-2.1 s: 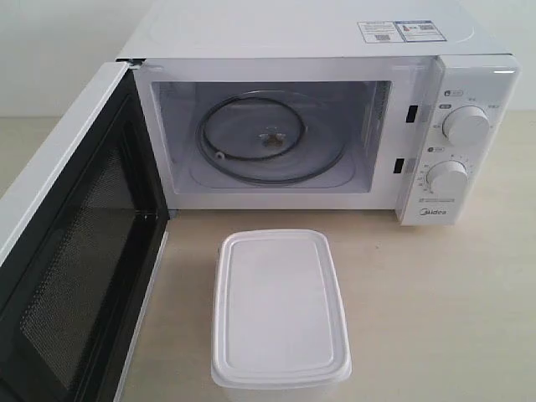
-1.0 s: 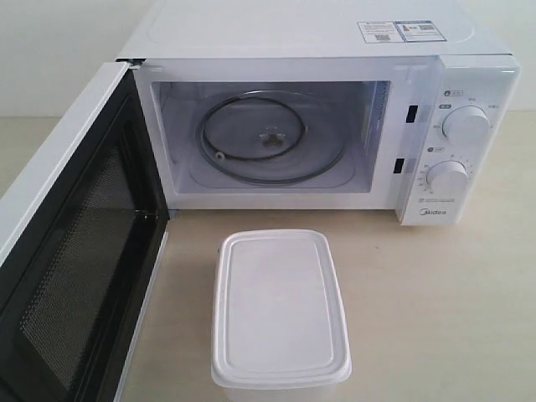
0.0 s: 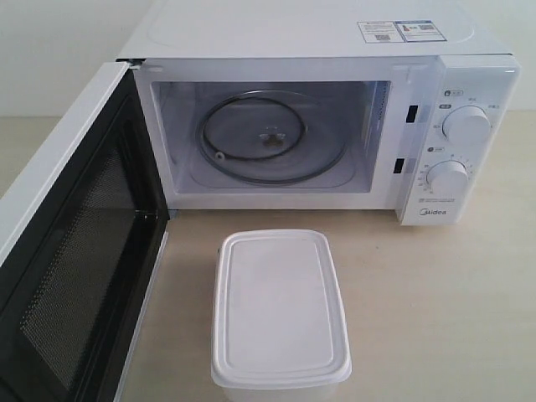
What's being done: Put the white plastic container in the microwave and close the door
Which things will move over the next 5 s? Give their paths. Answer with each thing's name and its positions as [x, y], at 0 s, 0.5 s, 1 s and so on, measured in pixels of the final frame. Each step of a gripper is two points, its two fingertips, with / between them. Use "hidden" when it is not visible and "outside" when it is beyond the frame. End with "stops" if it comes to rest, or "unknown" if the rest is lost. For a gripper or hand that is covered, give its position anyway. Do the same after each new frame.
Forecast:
robot's right gripper: outside outside [473, 142]/[473, 142] [413, 228]/[413, 228] [370, 243]/[370, 243] [350, 264]/[350, 264] [348, 294]/[348, 294] [345, 314]/[357, 326] [323, 306]/[343, 325] [314, 300]/[333, 316] [321, 304]/[327, 310]

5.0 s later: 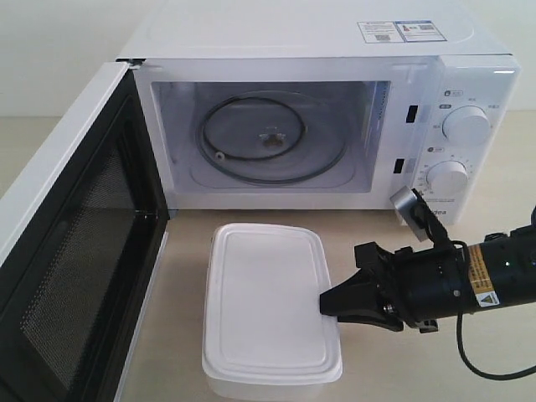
white plastic container: [271, 310] [257, 264] [255, 231] [238, 205] [255, 167] [283, 139] [284, 131] [279, 126] [273, 122] stops
robot's right gripper: [321, 304]/[327, 310] [308, 263]/[312, 268] [310, 239]/[313, 244] [282, 217]/[286, 223] [288, 193]/[292, 199] [308, 163]/[310, 170] [278, 139]/[279, 146] [273, 139]/[274, 147] [276, 132]/[277, 140] stops

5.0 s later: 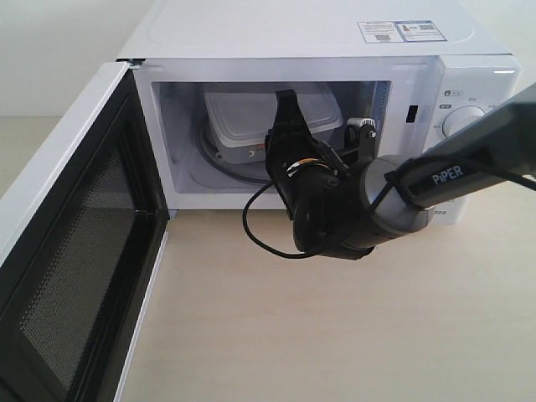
robot's right gripper: [276, 132]/[277, 140] [276, 114]/[277, 155] [264, 112]/[268, 154] [278, 117]/[282, 159] [235, 136]/[247, 176] [223, 143]/[237, 180] [222, 167]/[222, 168] [209, 169]/[209, 169] [232, 169]/[233, 169] [240, 166]/[240, 166] [250, 161]/[250, 161]

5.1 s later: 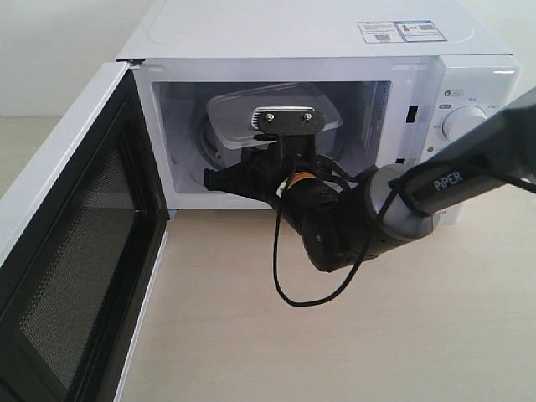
robot's right gripper: [245, 154]/[245, 154] [245, 156]/[245, 156] [245, 154]/[245, 154] [234, 177]/[234, 177] [271, 176]/[271, 176] [276, 176]/[276, 176] [297, 149]/[297, 149] [425, 59]/[426, 59] outside outside outside

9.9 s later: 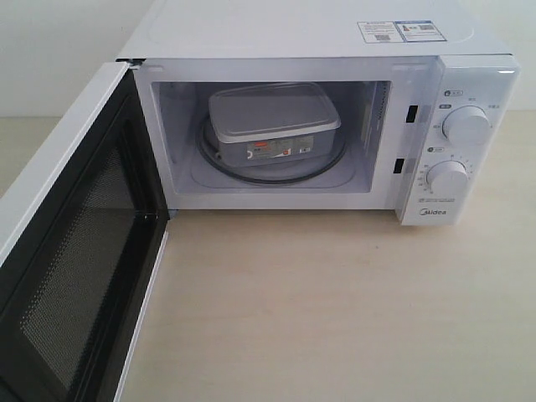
microwave door: [75, 258] [75, 258] [75, 258] [75, 258] [75, 258] [75, 258] [82, 259] [112, 263] [141, 257] [192, 232] [242, 206]
robot's left gripper: outside outside outside outside outside outside outside/[0, 253] [79, 180]/[81, 180] [86, 195]/[89, 194] [148, 193]/[151, 193] [212, 133]/[215, 132]

